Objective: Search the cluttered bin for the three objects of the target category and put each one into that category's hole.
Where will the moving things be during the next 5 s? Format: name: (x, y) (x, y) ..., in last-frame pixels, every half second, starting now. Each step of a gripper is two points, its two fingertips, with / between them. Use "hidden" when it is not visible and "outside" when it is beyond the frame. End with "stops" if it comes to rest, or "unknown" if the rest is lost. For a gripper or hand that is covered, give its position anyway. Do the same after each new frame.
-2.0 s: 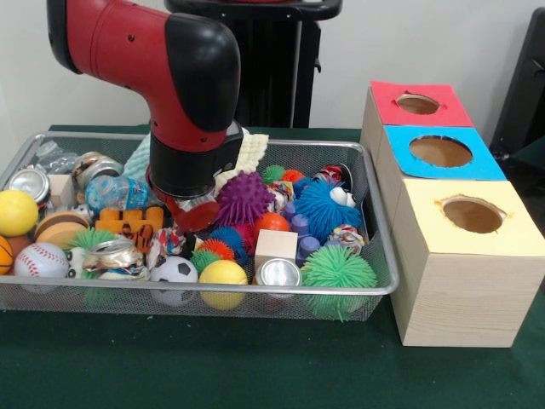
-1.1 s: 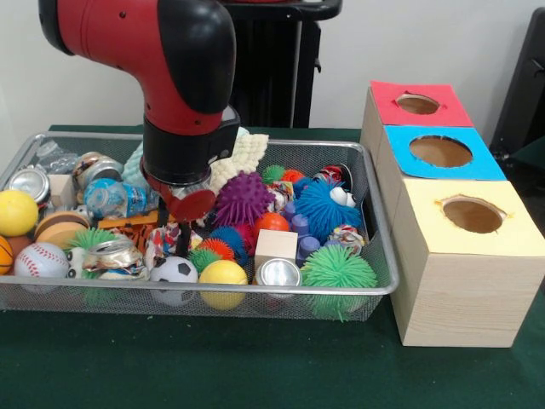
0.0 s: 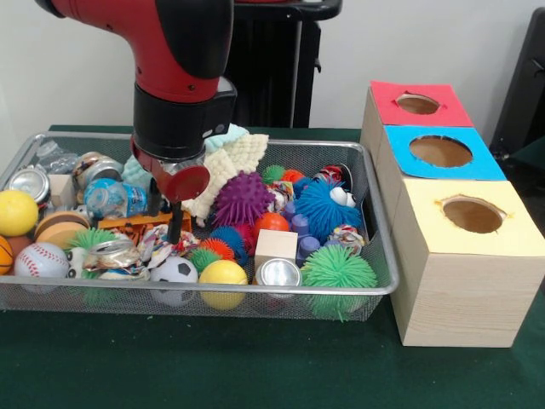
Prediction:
plush tiger toy: (143, 235) (143, 235) (143, 235) (141, 239) hidden (143, 236) (147, 232) (149, 227) (149, 225) (147, 228) (145, 233)
crumpled multicolored wrapper: (168, 245) (168, 245) (168, 245) (168, 245) (168, 247) (173, 245) (178, 242) stops
gripper: (165, 235)/(149, 215) (148, 233)/(134, 213) (123, 234)/(109, 214) (118, 263)/(102, 243) (117, 265)/(100, 246) (125, 266)/(107, 247) (141, 257)/(123, 238) (142, 240)/(125, 222) (129, 227)/(129, 227) (137, 230)/(137, 230) (144, 241)/(144, 241)

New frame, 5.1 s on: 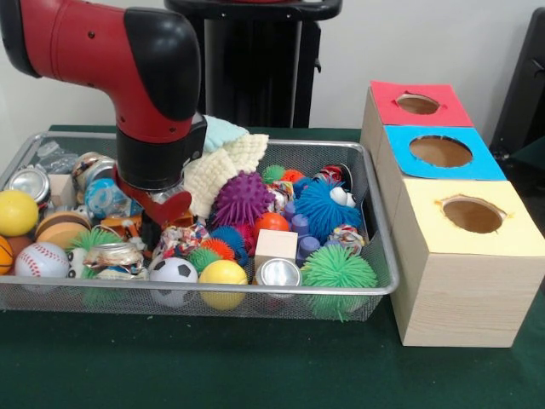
plush tiger toy: (145, 233) (145, 235) (139, 233) (134, 231) (136, 231) (143, 231) (152, 233) (153, 235) (154, 235) stops
crumpled multicolored wrapper: (180, 242) (180, 244) (184, 244) (187, 244) (191, 242) (199, 238) (204, 235) stops
long orange building block: (146, 226) (146, 226) (143, 226) (140, 226) (139, 225) stops
gripper: (144, 242)/(144, 242) (146, 248)/(146, 248) (151, 254)/(138, 243) (156, 259)/(137, 242) (157, 259)/(138, 243) (168, 242)/(149, 227) (169, 227)/(150, 212) (168, 227)/(149, 211) (168, 227)/(149, 212) (171, 229)/(152, 214) (178, 229)/(159, 215)

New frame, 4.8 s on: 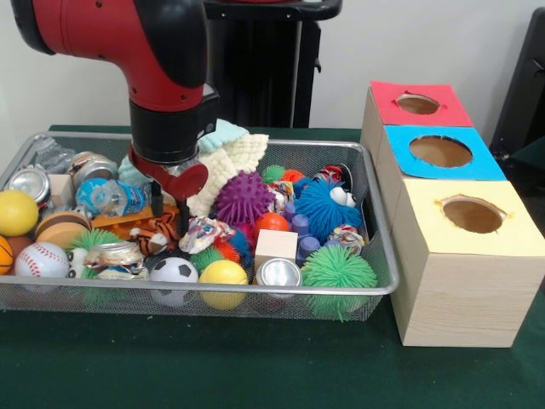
crumpled multicolored wrapper: (206, 234) (206, 228) (197, 220) (192, 217) (192, 218) (191, 222) stops
gripper: (177, 230)/(158, 216) (180, 215)/(162, 202) (176, 199)/(158, 185) (171, 199)/(154, 185) (173, 204)/(156, 191) (168, 210)/(151, 195) (164, 206)/(147, 191) (160, 199)/(143, 184) (162, 182)/(144, 166) (150, 196)/(131, 179) (148, 215)/(127, 197)

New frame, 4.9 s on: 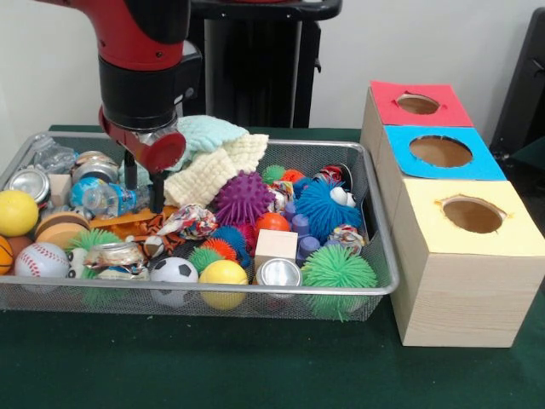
crumpled multicolored wrapper: (190, 222) (190, 222) (190, 223) (190, 224) (191, 224) (193, 222) (195, 220) (197, 219) stops
gripper: (147, 207)/(128, 189) (153, 226)/(133, 208) (162, 244)/(142, 226) (165, 262)/(144, 246) (163, 265)/(141, 249) (156, 259)/(134, 243) (151, 237)/(131, 221) (159, 231)/(138, 217) (162, 224)/(141, 211) (162, 223)/(141, 209) (164, 229)/(143, 215)

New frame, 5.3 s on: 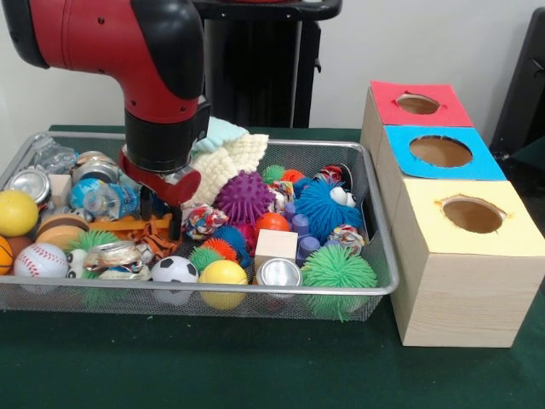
gripper: (165, 235)/(144, 222) (167, 237)/(145, 223) (168, 234)/(146, 220) (158, 223)/(136, 208) (161, 219)/(139, 205) (169, 228)/(147, 213) (191, 235)/(168, 221) (185, 235)/(163, 221) (157, 233)/(137, 218) (149, 244)/(128, 229) (150, 261)/(129, 246)

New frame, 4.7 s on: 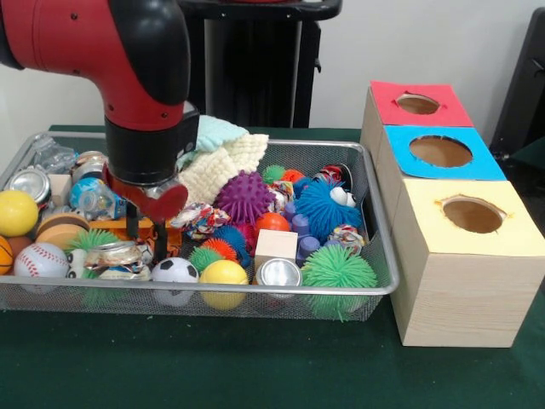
plush tiger toy: (157, 247) (157, 247) (152, 250) (151, 251) (153, 251) (157, 249) (162, 241) (166, 221) (172, 197) (189, 171) (204, 147)
gripper: (151, 255)/(130, 240) (148, 264)/(127, 248) (141, 275)/(119, 259) (138, 280)/(116, 264) (133, 276)/(133, 276) (137, 279)/(137, 279) (139, 261)/(139, 261) (146, 233)/(146, 233) (152, 211)/(152, 211) (172, 186)/(172, 186) (188, 162)/(188, 162)

